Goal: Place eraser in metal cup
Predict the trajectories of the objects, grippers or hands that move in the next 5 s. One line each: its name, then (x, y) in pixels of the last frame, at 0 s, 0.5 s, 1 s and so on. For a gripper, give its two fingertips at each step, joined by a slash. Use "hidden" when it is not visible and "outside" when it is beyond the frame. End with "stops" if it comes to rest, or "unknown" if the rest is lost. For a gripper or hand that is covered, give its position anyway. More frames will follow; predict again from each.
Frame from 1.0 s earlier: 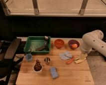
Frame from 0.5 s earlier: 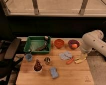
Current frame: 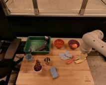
robot's right gripper: (81, 59)/(79, 50) (81, 59)/(79, 50) (81, 58)/(78, 49) (71, 56)/(66, 47) (62, 56)/(56, 48) (63, 56)/(57, 48) (60, 54)/(54, 46) (53, 46)/(46, 40) (46, 45)/(40, 40) (44, 46)/(37, 42) (44, 47)/(37, 43)

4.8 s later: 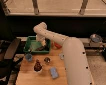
black eraser: (41, 48) (41, 48) (41, 48) (41, 48) (42, 48) (43, 45) (45, 47) (46, 52) (47, 56) (47, 59) (47, 59)
robot's right gripper: (44, 46)/(37, 42) (44, 49)/(37, 44) (45, 51)/(39, 46) (44, 52)/(40, 48) (42, 50)/(42, 50) (43, 45)/(43, 45) (46, 46)/(45, 46) (48, 52)/(47, 52) (49, 57)/(49, 56) (48, 59)/(47, 58) (49, 61)/(45, 57)

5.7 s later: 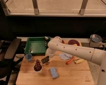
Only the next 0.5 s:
robot's right gripper: (52, 63)/(44, 54) (55, 63)/(48, 53)

